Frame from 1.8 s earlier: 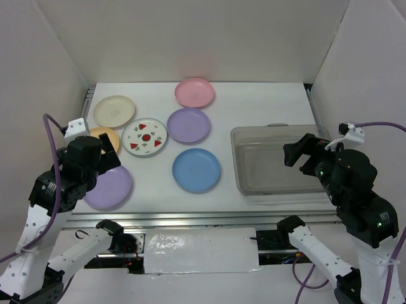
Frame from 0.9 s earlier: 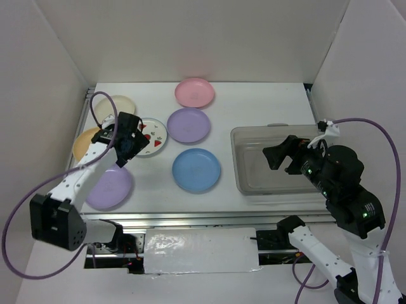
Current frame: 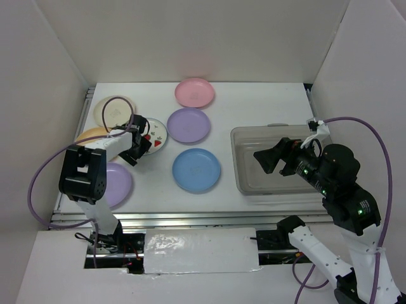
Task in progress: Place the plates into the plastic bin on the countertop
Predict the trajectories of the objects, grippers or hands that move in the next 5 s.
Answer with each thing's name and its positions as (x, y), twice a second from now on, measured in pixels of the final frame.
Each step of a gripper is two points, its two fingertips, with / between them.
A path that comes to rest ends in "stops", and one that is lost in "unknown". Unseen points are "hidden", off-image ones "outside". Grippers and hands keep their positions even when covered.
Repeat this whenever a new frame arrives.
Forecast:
watermelon-patterned white plate: (145, 137) (152, 134) (153, 139) (151, 137) (154, 138) (167, 135) (191, 136) (219, 141) (256, 151) (269, 159) (269, 163)
purple plate: (188, 125) (195, 125) (197, 125) stops
robot's left gripper: (135, 163)/(146, 151) (139, 153)/(140, 152) (137, 155)/(139, 153) (128, 138)/(129, 136) (130, 138)/(132, 136) (144, 133)/(145, 132) (168, 131)/(169, 130) (197, 136)/(199, 134) (235, 140)/(237, 139) (250, 146)/(251, 146) (248, 150)/(258, 147)
robot's right gripper: (253, 150)/(273, 149) (253, 150)/(273, 149) (253, 150)/(273, 149) (254, 150)/(274, 149) (255, 149)/(275, 149) (259, 143)/(280, 145) (265, 141)/(287, 143) (267, 139)/(289, 143) (270, 138)/(293, 142) (274, 140)/(297, 144) (275, 140)/(298, 144)

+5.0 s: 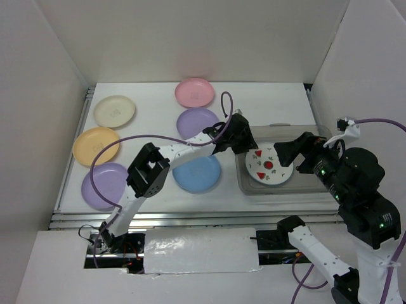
blue plate: (197, 170) (197, 170) (197, 170) (197, 170) (188, 169) (219, 133) (265, 149) (270, 160) stops
robot's left gripper: (248, 150)/(258, 147) (232, 132)/(254, 126) (154, 157)/(174, 150) (163, 172)/(176, 169) (164, 169)/(166, 168) (186, 133)/(188, 133) (246, 141)/(248, 141) (247, 149)/(254, 150) (219, 135)/(242, 134) (165, 141)/(180, 129) (176, 133)/(183, 128)
robot's right gripper: (275, 140)/(298, 144) (267, 145)/(289, 147) (256, 150)/(276, 149) (255, 151)/(275, 150) (255, 150)/(275, 150) (264, 141)/(285, 142) (289, 132)/(309, 140) (290, 132)/(310, 140) (285, 135)/(305, 141) (265, 146)/(284, 147) (266, 147)/(286, 147)

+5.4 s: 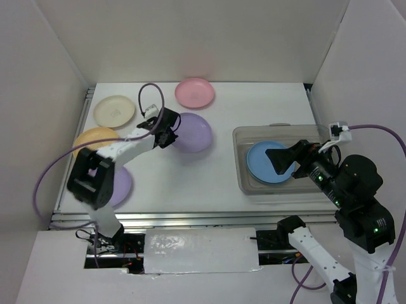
purple plate: (190, 132) (249, 124) (276, 158) (273, 158) (272, 159) stops
pink plate: (195, 92) (195, 92) (195, 92) (195, 92) (195, 92) (195, 92) (195, 92) (193, 100) (227, 114) (269, 149) (270, 155)
robot's left gripper: (170, 139)/(170, 139) (241, 111)/(241, 111) (252, 154)/(252, 154) (242, 150)/(262, 151) (191, 109)/(211, 99) (170, 118)/(184, 107) (175, 106)/(186, 93) (180, 106)/(180, 106) (195, 100)/(195, 100) (246, 145)/(246, 145) (241, 142)/(260, 143)
robot's right gripper: (266, 146)/(287, 146) (300, 134)/(321, 142) (317, 140)/(337, 149) (311, 141)/(331, 150) (296, 144)/(316, 148) (262, 160)/(280, 160) (251, 163)/(268, 162) (251, 163)/(268, 161) (259, 160)/(277, 159) (295, 154)/(314, 156) (297, 159)/(317, 162)

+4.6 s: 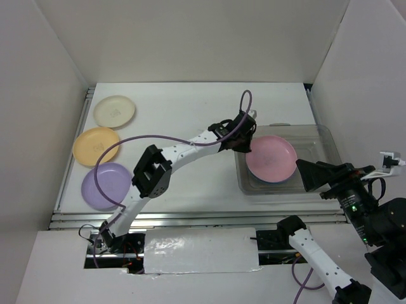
purple plate: (107, 186) (107, 186) (107, 186) (107, 186) (107, 186) (107, 186) (108, 184) (136, 165) (206, 145) (266, 141) (271, 152)
robot's left gripper: (248, 148)/(248, 148) (241, 143)/(261, 144) (170, 125)/(191, 115) (92, 171)/(106, 150) (83, 165)/(102, 146) (85, 165)/(105, 148) (86, 166)/(106, 150) (86, 168)/(106, 152) (94, 167)/(113, 152) (100, 167)/(118, 153) (101, 167)/(119, 154)
robot's right gripper: (297, 155)/(316, 158) (297, 159)/(317, 162) (269, 157)/(287, 157) (183, 159)/(200, 158) (121, 184)/(140, 183) (127, 177)/(138, 177) (131, 180)/(135, 180) (158, 184)/(158, 184) (243, 139)/(243, 139) (285, 161)/(285, 161) (286, 159)/(289, 164)

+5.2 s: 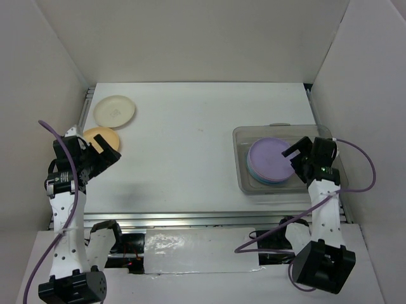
orange plate: (96, 146) (96, 146) (96, 146) (96, 146) (99, 142) (133, 147) (188, 147) (203, 146) (283, 141) (278, 154) (274, 156)
robot's left gripper: (101, 167)/(119, 154) (107, 175)/(118, 156) (100, 177)/(101, 156) (94, 173)/(94, 155) (94, 161)/(94, 161) (112, 156)/(112, 156) (163, 154)/(163, 154) (162, 155)/(173, 151) (145, 146)/(163, 134) (140, 150)/(159, 139) (133, 149)/(150, 136)
robot's right gripper: (284, 152)/(296, 170) (241, 137)/(258, 144) (210, 177)/(220, 171) (212, 177)/(222, 170) (215, 175)/(226, 168) (207, 156)/(222, 153) (200, 141)/(219, 143) (223, 147)/(223, 147) (297, 155)/(297, 155) (294, 165)/(295, 167) (285, 143)/(298, 160)

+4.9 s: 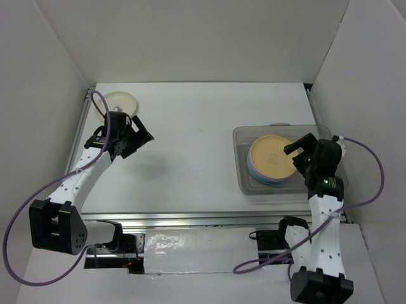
cream plate: (117, 107) (117, 107) (117, 107) (132, 106) (186, 107) (211, 133) (247, 136) (264, 148) (275, 156) stops
robot's left gripper: (135, 150)/(152, 137) (115, 145)/(122, 127) (110, 128)/(115, 113) (113, 126)/(113, 126) (164, 117)/(164, 117) (182, 135)/(182, 135) (155, 136)/(177, 129) (135, 152)/(158, 147) (133, 153)/(157, 149) (95, 153)/(122, 145) (75, 178)/(103, 168)
robot's right gripper: (286, 145)/(300, 163) (224, 162)/(237, 165) (207, 179)/(218, 176) (217, 164)/(229, 160) (221, 137)/(240, 141) (228, 139)/(237, 141) (269, 147)/(269, 147) (296, 170)/(296, 170) (281, 150)/(294, 167) (284, 148)/(308, 154) (310, 176)/(334, 178)

